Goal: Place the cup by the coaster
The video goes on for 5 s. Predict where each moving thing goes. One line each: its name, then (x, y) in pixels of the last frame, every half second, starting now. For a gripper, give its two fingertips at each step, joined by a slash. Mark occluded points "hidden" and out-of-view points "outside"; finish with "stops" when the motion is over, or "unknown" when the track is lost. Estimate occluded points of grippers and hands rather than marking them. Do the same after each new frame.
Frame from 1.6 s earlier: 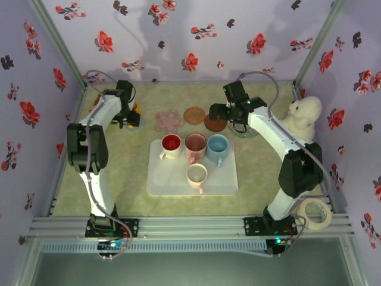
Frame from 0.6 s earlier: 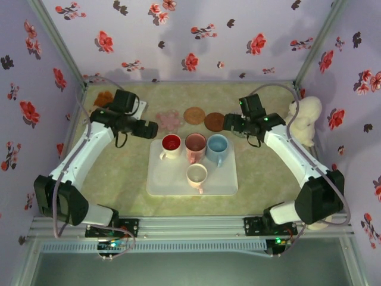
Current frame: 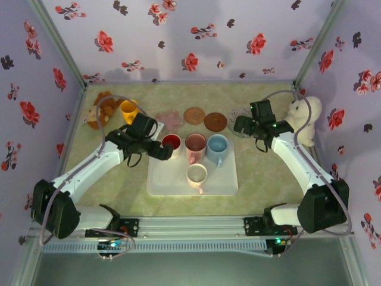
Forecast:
white mug with red interior: (171, 147) (171, 147) (171, 147) (171, 147) (171, 147) (171, 146) (170, 138) (170, 124) (169, 113) (166, 111) (166, 114)
robot's left gripper: (150, 143)/(169, 150) (156, 153)/(174, 162) (157, 156)/(172, 165) (161, 157)/(172, 164) (164, 158)/(170, 161) (165, 157)/(169, 158) (163, 154)/(167, 155) (167, 130)/(170, 131) (162, 123)/(165, 124) stops
robot's right gripper: (241, 125)/(262, 131) (241, 126)/(262, 132) (241, 126)/(262, 132) (241, 125)/(262, 132) (241, 125)/(262, 132) (241, 125)/(262, 132) (241, 127)/(262, 134) (236, 125)/(256, 132) (225, 113)/(245, 118) (216, 110)/(235, 114) (214, 108)/(233, 112)

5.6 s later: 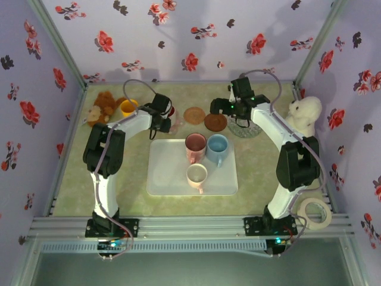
robot's left gripper: (160, 125)/(166, 127) (158, 121)/(168, 123) (152, 110)/(168, 113) (151, 104)/(171, 110) (151, 133)/(166, 145) (153, 146)/(166, 161) (156, 143)/(168, 158) (155, 142)/(168, 156) stops
robot's right gripper: (214, 109)/(233, 113) (215, 110)/(234, 113) (217, 110)/(237, 113) (221, 125)/(243, 126) (222, 152)/(242, 152) (217, 162)/(233, 163) (214, 160)/(225, 161) (214, 160)/(222, 160) (217, 160)/(223, 160) (219, 160)/(223, 160) (221, 157)/(225, 157)

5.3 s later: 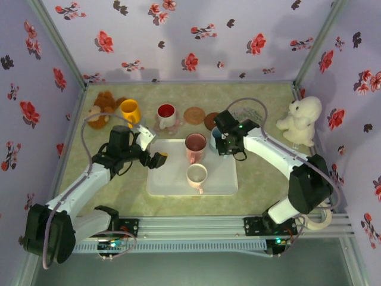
light blue mug: (221, 141) (220, 128) (212, 114) (199, 102) (194, 106) stops
robot's left gripper: (153, 141)/(167, 154) (153, 138)/(167, 152) (153, 134)/(167, 148) (155, 130)/(169, 143) (154, 128)/(168, 141) (152, 127)/(166, 140) (152, 127)/(166, 140) (152, 127)/(166, 140) (153, 127)/(167, 140) (153, 127)/(167, 140) (150, 121)/(165, 135)
robot's right gripper: (223, 150)/(227, 149) (224, 140)/(228, 140) (217, 122)/(221, 121) (203, 109)/(206, 108) (198, 114)/(201, 113) (198, 114)/(201, 113) (198, 115)/(201, 113) (199, 116)/(202, 115) (194, 118)/(203, 114) (192, 112)/(206, 108) (196, 106)/(216, 101)

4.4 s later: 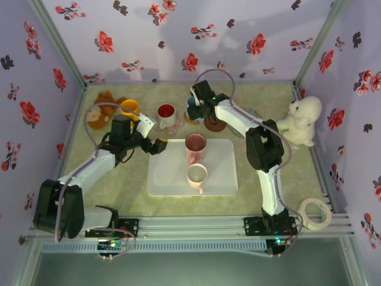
robot's left gripper: (153, 127)/(167, 140) (151, 121)/(165, 135) (147, 124)/(162, 140) (147, 142)/(161, 158) (147, 148)/(160, 164) stops
robot's right gripper: (193, 114)/(205, 110) (194, 107)/(213, 102) (208, 120)/(229, 114) (209, 162)/(228, 152) (207, 192)/(224, 180) (198, 192)/(215, 182) (201, 192)/(215, 184) (201, 189)/(211, 183) (200, 188)/(206, 184) (203, 187)/(206, 185) (206, 187)/(208, 185)

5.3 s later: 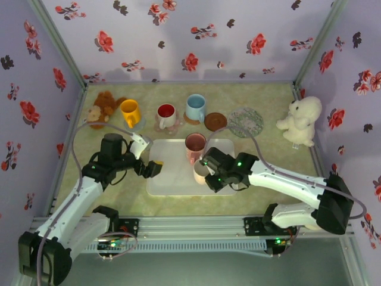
pale cream mug: (204, 173) (221, 159) (225, 133) (224, 118) (223, 108) (219, 110) (218, 111) stops
robot's left gripper: (150, 149)/(163, 163) (153, 139)/(166, 153) (156, 131)/(168, 146) (158, 127)/(170, 141) stops
robot's right gripper: (211, 182)/(213, 180) (227, 170)/(230, 169) (228, 143)/(231, 143) (223, 125)/(225, 124) (221, 119)/(223, 119) (218, 120)/(220, 120) (217, 120)/(219, 120) (217, 122)/(219, 122) (216, 122)/(220, 122) (214, 122)/(222, 122) (212, 119)/(225, 119)

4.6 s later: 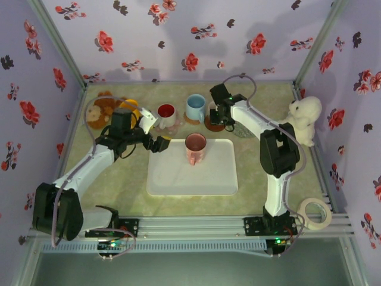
pink patterned mug: (195, 147) (195, 147) (195, 147) (195, 147) hidden hidden hidden hidden hidden (203, 150) (216, 147)
robot's left gripper: (158, 125)/(170, 139) (157, 125)/(170, 139) (155, 123)/(168, 138) (149, 136)/(162, 153) (149, 142)/(162, 159) (149, 144)/(162, 160) (151, 145)/(163, 161) (152, 145)/(164, 161) (152, 146)/(164, 161) (153, 145)/(165, 160) (158, 140)/(169, 156)
robot's right gripper: (214, 122)/(222, 122) (210, 119)/(226, 119) (202, 121)/(225, 120) (195, 152)/(218, 149) (188, 162)/(209, 160) (188, 162)/(204, 161) (194, 162)/(203, 161) (196, 162)/(201, 162) (198, 162)/(202, 162) (201, 162)/(205, 161) (214, 156)/(219, 156)

